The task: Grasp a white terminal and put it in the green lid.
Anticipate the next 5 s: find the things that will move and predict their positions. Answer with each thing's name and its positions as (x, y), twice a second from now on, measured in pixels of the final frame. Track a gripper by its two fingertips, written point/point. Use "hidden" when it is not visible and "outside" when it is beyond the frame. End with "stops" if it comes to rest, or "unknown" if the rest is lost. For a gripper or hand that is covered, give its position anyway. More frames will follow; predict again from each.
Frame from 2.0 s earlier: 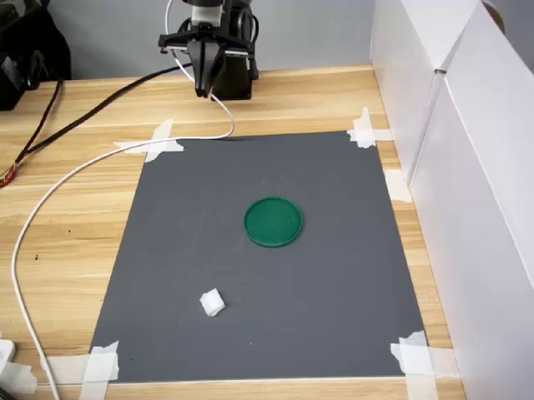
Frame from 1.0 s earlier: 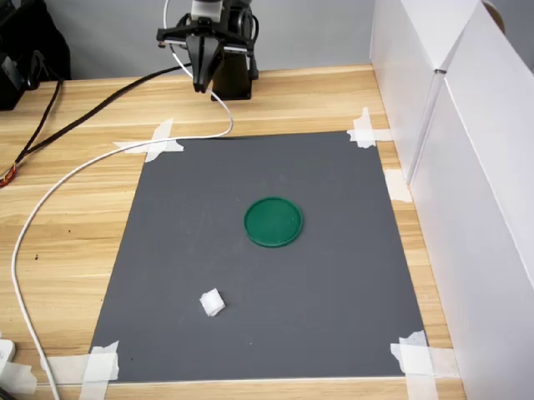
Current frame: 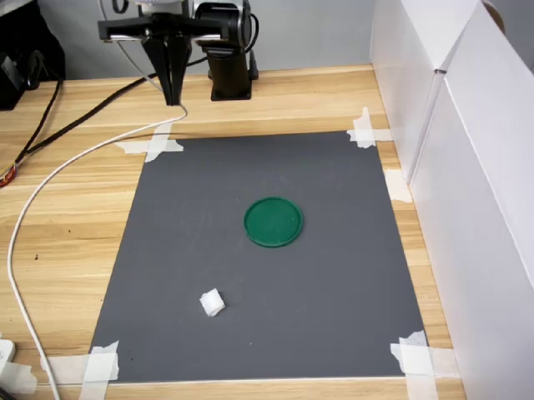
gripper: (178, 108)/(178, 108) (154, 132)/(154, 132) (128, 155)/(128, 155) (126, 181)/(126, 181) (167, 222)/(167, 222) (180, 232)/(158, 249) (194, 221)/(140, 265) (228, 229)/(178, 274) (225, 241)/(181, 284) (227, 264)/(184, 307) (229, 270)/(189, 313)

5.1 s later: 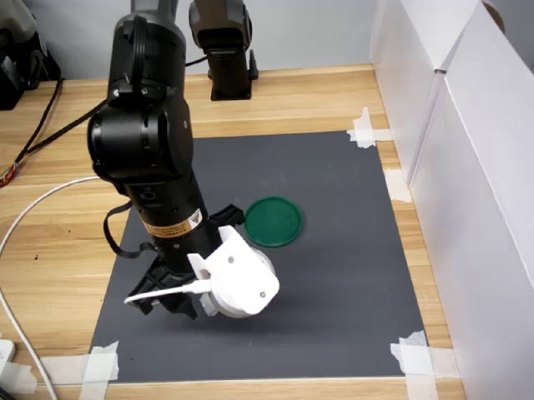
white terminal block: (213, 302) (213, 302) (213, 302) (217, 302) (221, 249) (251, 195) (263, 192) (272, 206) (272, 212) stops
gripper: (230, 271)/(190, 314) (232, 277)/(193, 319) (232, 282)/(195, 324) (223, 291)/(206, 310) (227, 238)/(208, 256) (260, 180)/(247, 196) (259, 186)/(248, 199) (276, 196)/(267, 210) (277, 201)/(266, 219) (289, 200)/(267, 223) (280, 72)/(279, 72)

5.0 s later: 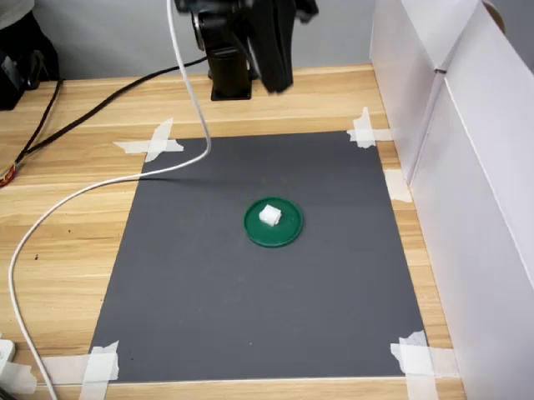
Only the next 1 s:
gripper: (281, 86)/(279, 86) outside (165, 39)/(165, 39)

